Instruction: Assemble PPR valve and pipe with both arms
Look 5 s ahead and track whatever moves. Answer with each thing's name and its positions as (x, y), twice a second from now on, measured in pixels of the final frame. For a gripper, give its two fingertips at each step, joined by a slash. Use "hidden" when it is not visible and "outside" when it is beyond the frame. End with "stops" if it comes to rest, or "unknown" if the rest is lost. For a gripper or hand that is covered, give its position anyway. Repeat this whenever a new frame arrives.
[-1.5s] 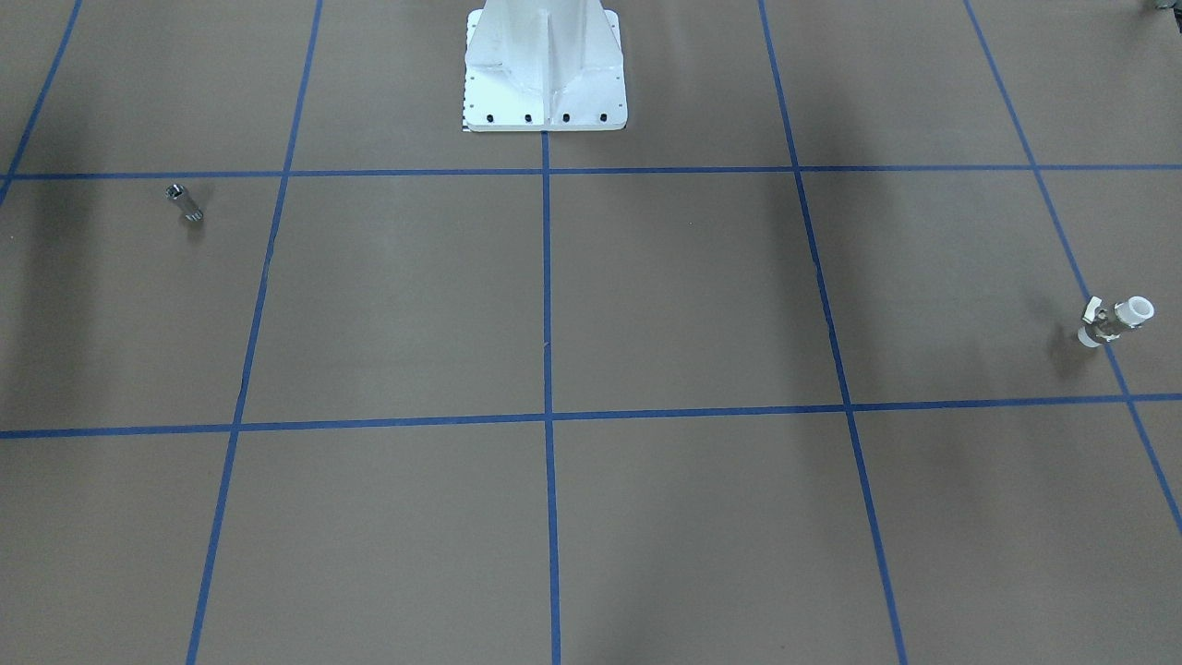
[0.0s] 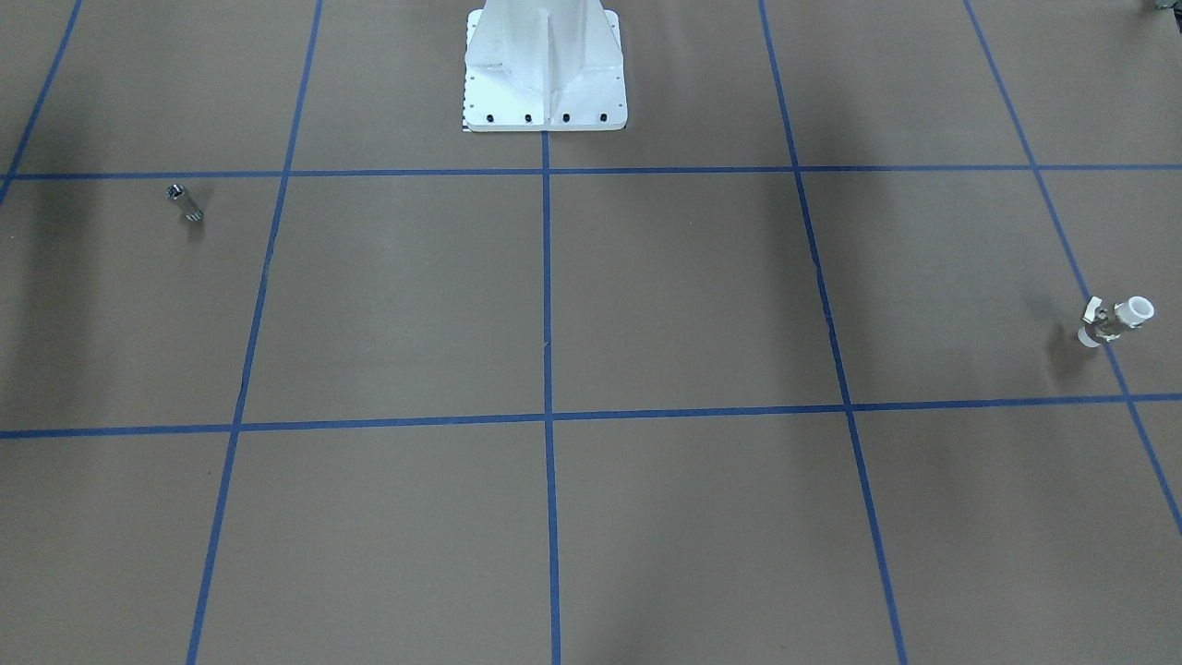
robot's left gripper: outside outside outside outside outside/(1122, 285) (1175, 301)/(1113, 298) (1174, 309)/(1115, 306) (1163, 313)/(1119, 311) (1159, 313)/(1120, 312) (1158, 313)/(1119, 311) (1147, 313)/(1123, 312)

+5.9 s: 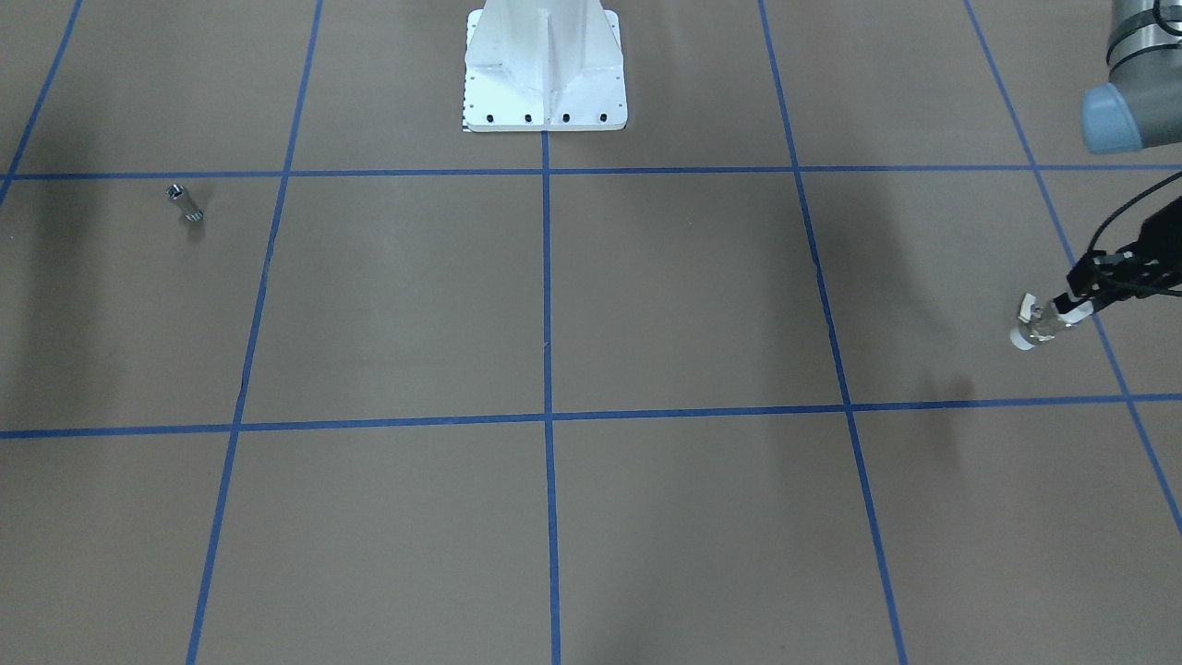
white PPR valve: (1049, 321) (875, 320) (701, 319) (571, 317) (563, 316) (556, 315) (550, 313) stops
robot's left gripper: (1030, 309)/(1007, 308) (821, 293)/(795, 295) (646, 297)/(619, 301) (581, 306)/(554, 310) (567, 304)/(541, 308) (565, 301)/(539, 306) stops

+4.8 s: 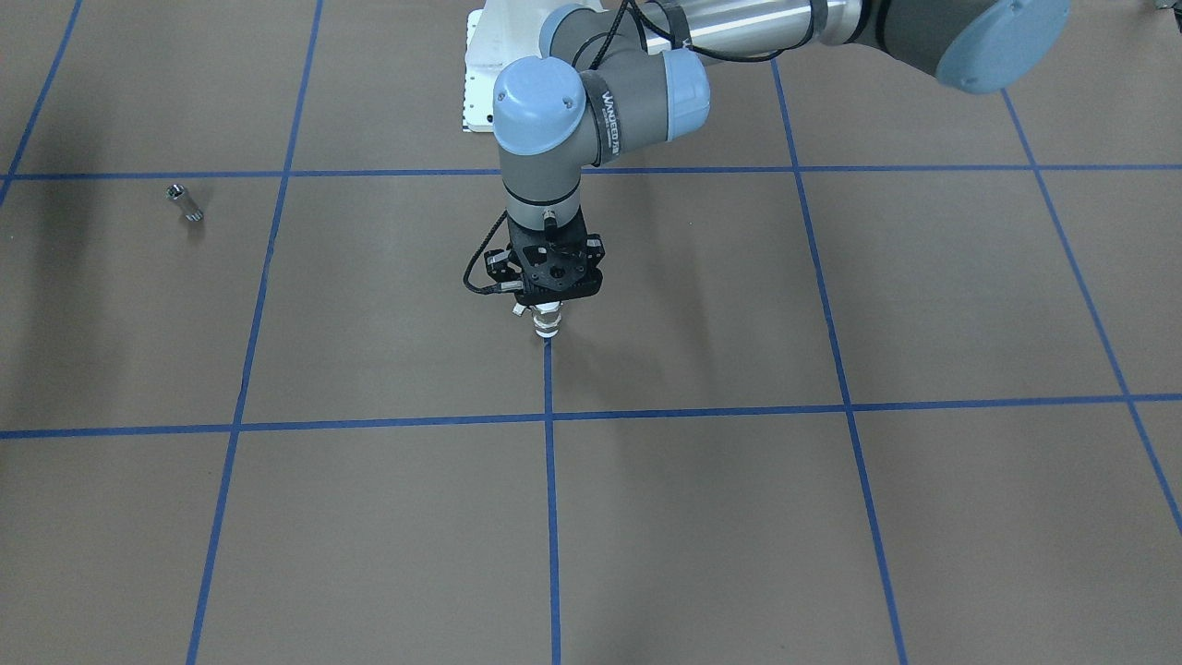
robot's left gripper: (559, 299)/(533, 303) (563, 298)/(527, 304) (574, 284)/(520, 293) (645, 246)/(591, 248) (720, 241)/(664, 238) (764, 253)/(707, 248) (774, 258)/(718, 253) stops
robot's right gripper: outside outside outside outside (60, 219)/outside (115, 193)/(50, 216) (168, 181)/(108, 203) (191, 182)/(134, 201) (201, 188)/(148, 204) (204, 188)/(159, 203) (203, 190)/(165, 202)

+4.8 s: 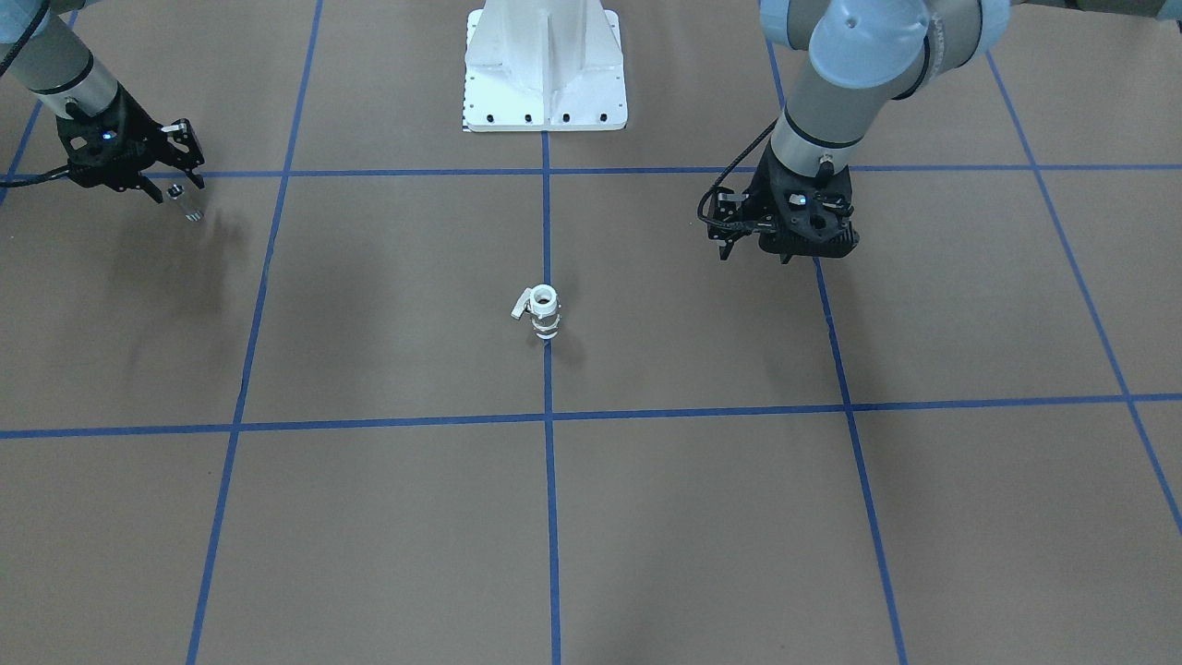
small metal pipe fitting: (185, 201) (185, 201) (185, 201) (185, 201) (185, 201) (206, 214) (240, 234) (292, 252) (431, 256) (502, 269) (543, 278)
robot's left gripper: (780, 262)/(725, 258) (781, 262)/(725, 258) (781, 263)/(725, 259) (781, 263)/(725, 259) (781, 263)/(725, 259) (780, 262)/(724, 258) (791, 260)/(735, 256) (908, 272)/(850, 263) (1049, 289)/(987, 274) (1096, 292)/(1029, 274) (1098, 290)/(1030, 272)
robot's right gripper: (204, 189)/(164, 202) (200, 192)/(172, 202) (201, 193)/(173, 202) (199, 195)/(171, 204) (193, 198)/(171, 205) (189, 202)/(171, 208) (199, 220)/(180, 225) (293, 251)/(272, 254) (442, 254)/(420, 254) (541, 275)/(519, 270) (555, 282)/(534, 277)

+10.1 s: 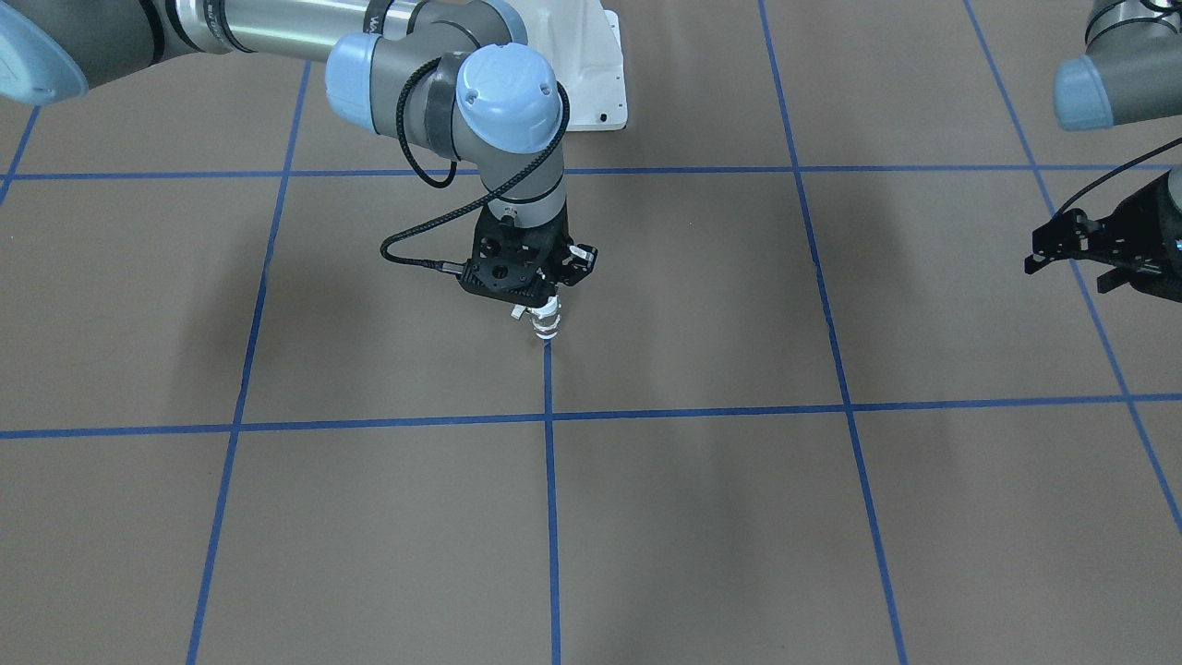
robot's left gripper: (1097, 288)/(1030, 270) (1097, 288)/(1030, 270) (1097, 288)/(1030, 269) (1097, 287)/(1029, 269) (1097, 283)/(1028, 266) (1113, 272)/(1044, 255) (1175, 256)/(1104, 237) outside/(1153, 227) outside stops
robot's right gripper: (553, 300)/(533, 295) (556, 301)/(528, 294) (562, 300)/(524, 292) (551, 272)/(481, 261) (398, 255)/(326, 250) (203, 263)/(127, 265) (4, 261)/outside outside outside outside outside

